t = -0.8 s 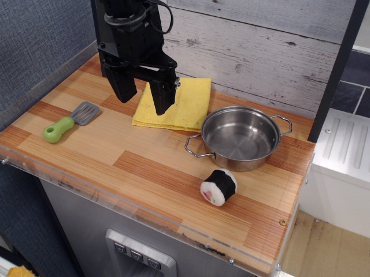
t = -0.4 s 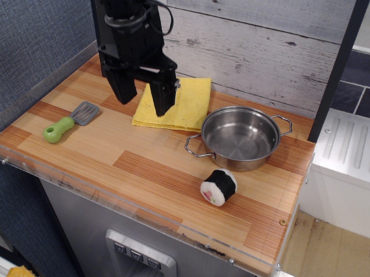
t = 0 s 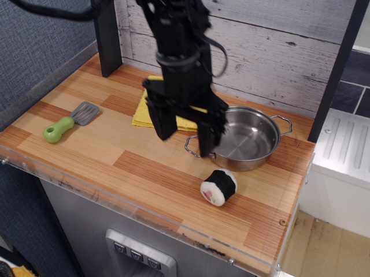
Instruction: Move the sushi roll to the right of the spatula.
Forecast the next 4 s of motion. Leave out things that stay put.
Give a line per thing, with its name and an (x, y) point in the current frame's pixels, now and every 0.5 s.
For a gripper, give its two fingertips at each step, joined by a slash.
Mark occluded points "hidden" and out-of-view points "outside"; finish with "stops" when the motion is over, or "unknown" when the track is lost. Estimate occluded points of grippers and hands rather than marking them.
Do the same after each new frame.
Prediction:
sushi roll: (219, 187) (219, 187) (219, 187) (219, 156) (143, 117) (120, 128) (105, 139) (105, 147) (106, 147)
black robot gripper: (165, 138)/(206, 156) (189, 163)/(228, 186) (199, 186)/(238, 212) (204, 157)/(234, 175) (131, 118)/(157, 132) (108, 130)/(133, 143) (93, 132)/(122, 144) (91, 116)/(130, 129) (91, 103)/(132, 116)

